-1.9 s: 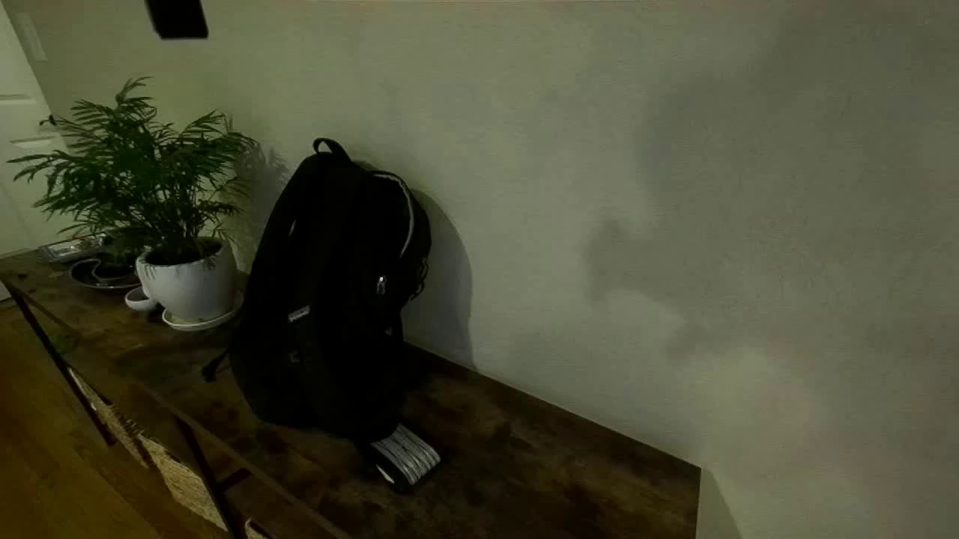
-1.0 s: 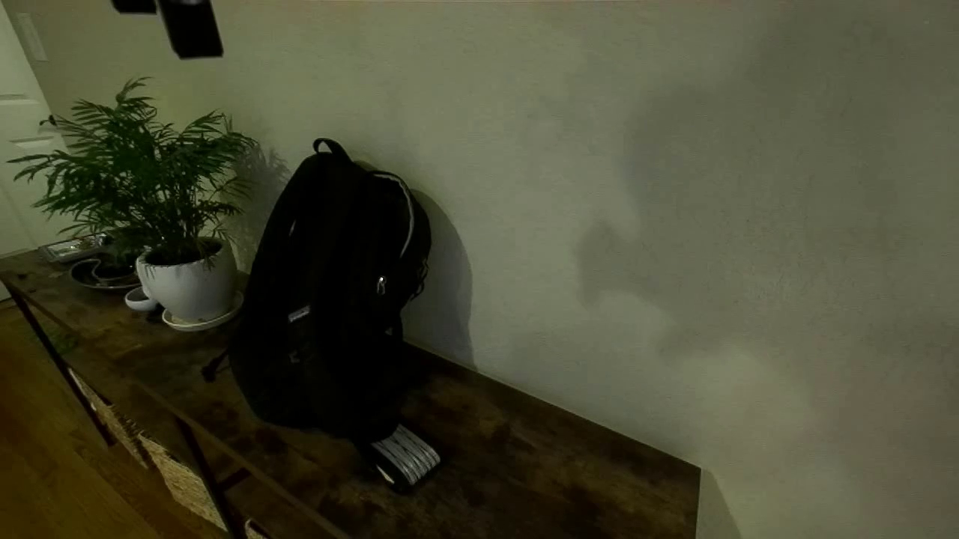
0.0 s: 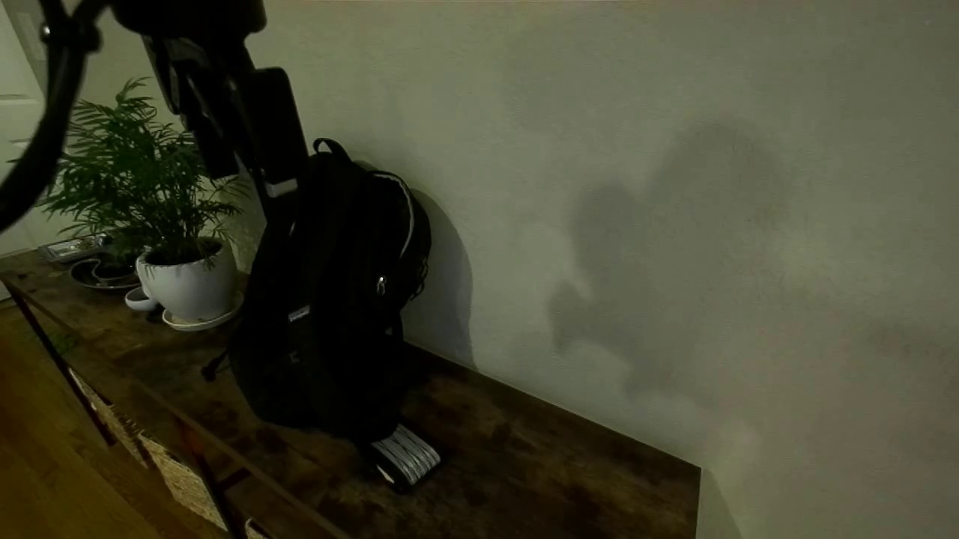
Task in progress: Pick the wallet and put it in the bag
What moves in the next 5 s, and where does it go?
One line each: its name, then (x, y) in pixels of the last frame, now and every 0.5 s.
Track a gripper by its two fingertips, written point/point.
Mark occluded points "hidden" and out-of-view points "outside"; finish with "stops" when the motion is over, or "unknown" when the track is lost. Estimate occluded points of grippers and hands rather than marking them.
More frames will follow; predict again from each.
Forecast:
robot gripper: (286, 223)/(223, 175) (291, 248)/(225, 199) (299, 280)/(232, 232) (309, 316)/(242, 270) (318, 346)/(251, 301) (326, 358)/(259, 312) (334, 372)/(268, 328) (346, 391)/(280, 355) (358, 410)/(292, 383) (370, 426)/(304, 407) (382, 437)/(317, 424)

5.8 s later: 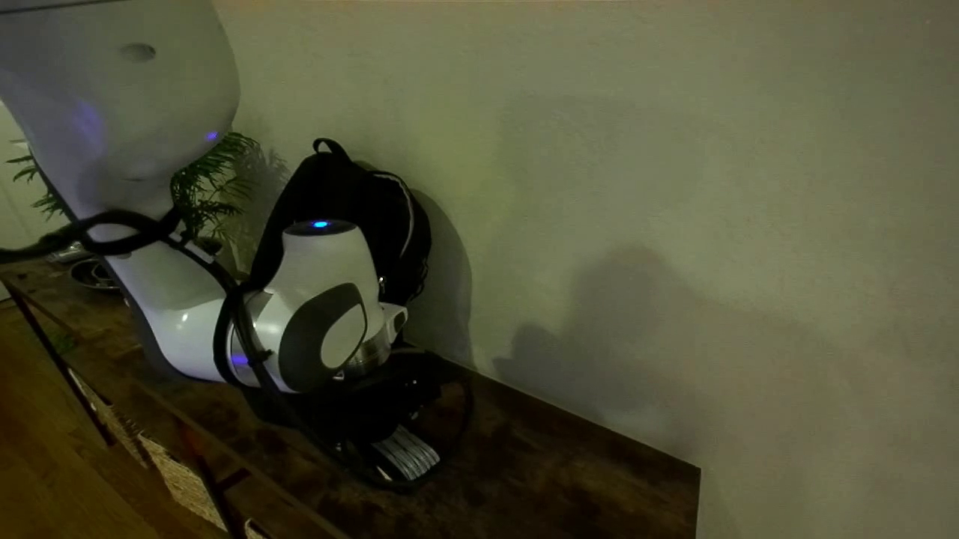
robot gripper: (402, 455)/(339, 452) (400, 454)/(339, 463) (404, 450)/(351, 463) (409, 445)/(370, 458) (415, 440)/(390, 452) (405, 430)/(383, 442) (404, 425)/(385, 436) (413, 430)/(392, 441) (426, 428)/(385, 441) (442, 413)/(379, 428) (439, 400)/(373, 416)

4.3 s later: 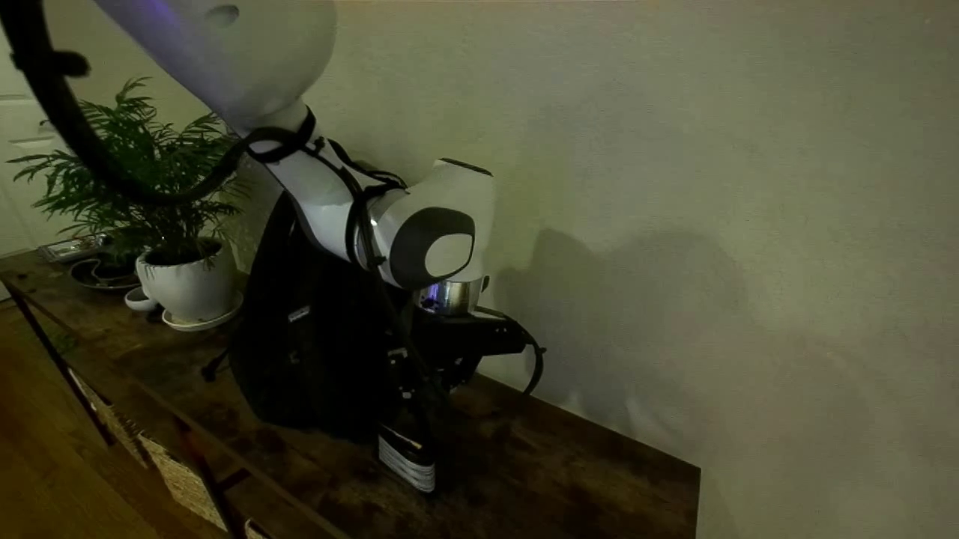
striped wallet: (406, 457) (406, 457) (406, 457) (406, 457) (406, 457) (406, 457) (406, 457) (406, 458) (406, 463) (399, 462) (391, 424)
robot gripper: (439, 422)/(378, 437) (445, 396)/(379, 412) (427, 407)/(361, 422) (425, 419)/(362, 435) (424, 431)/(362, 448) (423, 441)/(363, 458) (421, 442)/(366, 459) (414, 445)/(380, 456) (408, 449)/(392, 454) (405, 445)/(389, 448) (399, 406)/(382, 409)

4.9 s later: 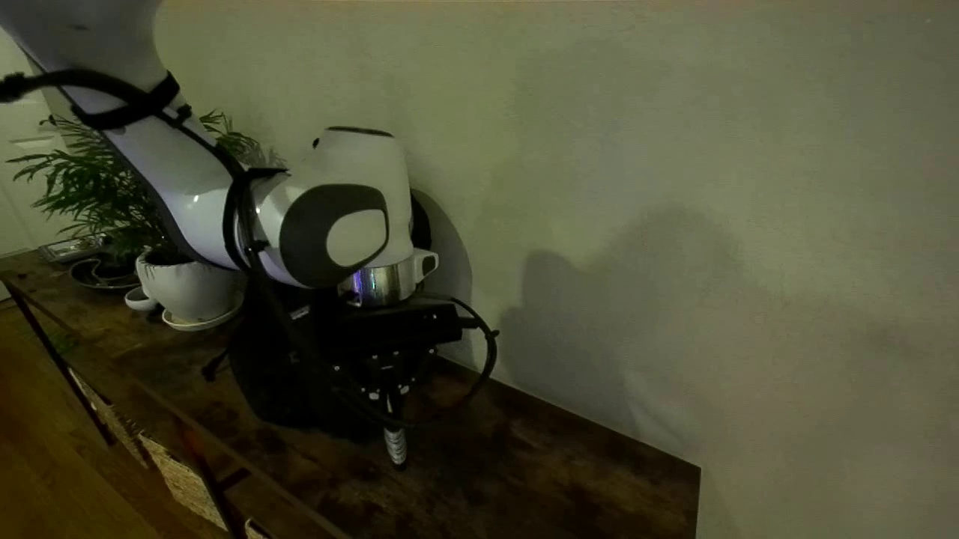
striped wallet: (394, 431) (374, 381) (359, 330) (357, 282) (369, 249) (383, 240) (386, 236) (386, 231) (388, 232) (391, 235) hidden
robot gripper: (402, 413)/(385, 416) (382, 362)/(364, 365) (367, 311)/(347, 314) (365, 264)/(344, 267) (375, 231)/(355, 236) (389, 223)/(369, 229) (392, 218)/(373, 224) (392, 216)/(373, 222) (393, 219)/(375, 225) (395, 232)/(378, 238) (389, 253)/(373, 259)

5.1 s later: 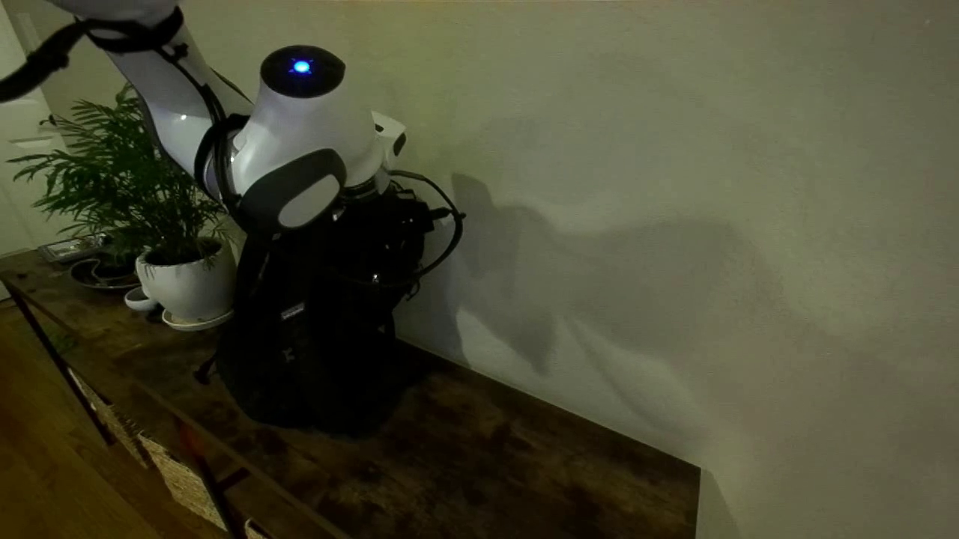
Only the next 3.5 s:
black backpack: (321, 296) (312, 302) (304, 306) (299, 309) stops
robot gripper: (388, 256)/(372, 262) (379, 266)/(363, 272) (380, 270)/(351, 278) (386, 269)/(336, 278) (387, 264)/(328, 271) (391, 249)/(330, 253) (393, 226)/(328, 225) (405, 226)/(337, 223)

